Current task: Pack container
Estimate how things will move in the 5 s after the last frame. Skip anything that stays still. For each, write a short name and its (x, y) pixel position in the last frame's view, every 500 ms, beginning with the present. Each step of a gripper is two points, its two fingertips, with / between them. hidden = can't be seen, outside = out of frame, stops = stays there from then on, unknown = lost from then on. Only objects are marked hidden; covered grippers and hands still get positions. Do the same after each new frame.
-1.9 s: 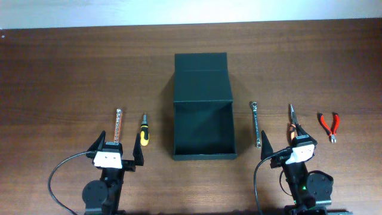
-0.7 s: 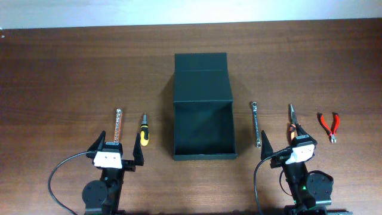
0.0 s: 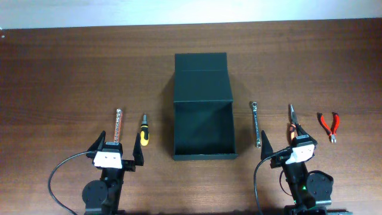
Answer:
robot's right gripper: (264, 132)/(295, 125) (265, 131)/(296, 125) (285, 125)/(319, 128) (260, 125)/(290, 127) (260, 133)/(289, 136) (261, 126)/(289, 127) (260, 122)/(287, 122) (256, 122)/(284, 120) (251, 117)/(278, 115) (249, 127)/(276, 125) (249, 126)/(275, 126)

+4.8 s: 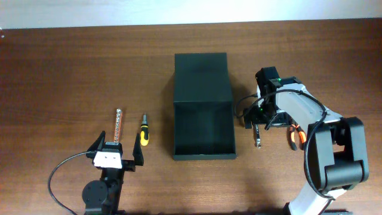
robot's right gripper: (249, 127)/(275, 126) (248, 125)/(275, 126) (244, 125)/(271, 125) (244, 126)/(270, 126) (244, 125)/(270, 125) (244, 125)/(270, 125) (244, 125)/(270, 125) (242, 125)/(267, 125) (242, 125)/(268, 125) (247, 125)/(262, 125) (252, 126)/(259, 126)

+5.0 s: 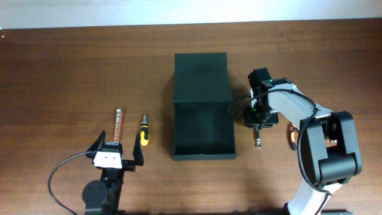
silver wrench: (257, 125) (257, 125) (263, 121) (272, 82) (224, 97) (212, 111) (208, 118) (206, 122) (205, 125) (204, 128) (204, 129)
robot's right gripper: (252, 126)/(259, 126) (254, 126)/(257, 126) (263, 121)/(264, 121) (271, 81)/(271, 80) (221, 97)/(221, 97) (211, 113)/(212, 113) (208, 118)/(208, 117) (206, 124)/(207, 124) (206, 127)/(206, 127) (205, 129)/(205, 128) (206, 133)/(207, 132)

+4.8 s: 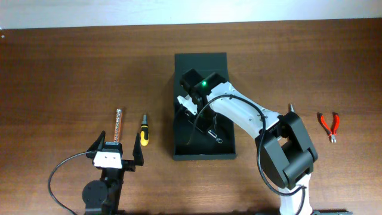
silver wrench: (203, 127) (205, 131) (197, 139) stops
robot's right gripper: (204, 128)/(205, 128) (205, 134)/(207, 131) (203, 136)/(209, 129) (203, 104)/(225, 89) (257, 73)/(289, 65) (290, 95)/(325, 96) (284, 104)/(316, 105) (278, 123)/(308, 121) (271, 122)/(300, 129) (268, 130)/(296, 132) (274, 127)/(302, 130)

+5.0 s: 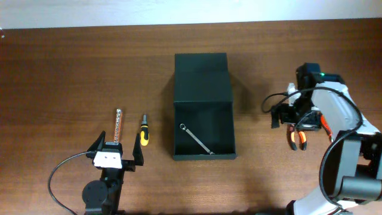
robot's right gripper: (274, 127)/(302, 130) (275, 136)/(303, 139) (274, 135)/(302, 139) (272, 134)/(299, 138) (272, 133)/(298, 136) (271, 132)/(297, 135) (271, 131)/(297, 134) (271, 135)/(297, 139) (272, 134)/(298, 137) (275, 131)/(298, 134) (280, 132)/(292, 133)

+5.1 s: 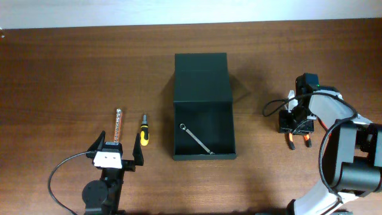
orange and black needle-nose pliers: (296, 127) (294, 127) (293, 122) (285, 102) (245, 78) (203, 100) (204, 114) (206, 126) (205, 126) (204, 126) (202, 131)
robot's right gripper: (281, 132)/(291, 133) (283, 132)/(288, 133) (284, 132)/(286, 132) (290, 98)/(291, 98) (230, 90)/(231, 90) (206, 106)/(207, 106) (208, 124)/(208, 124) (210, 135)/(210, 135) (208, 133)/(208, 133) stops

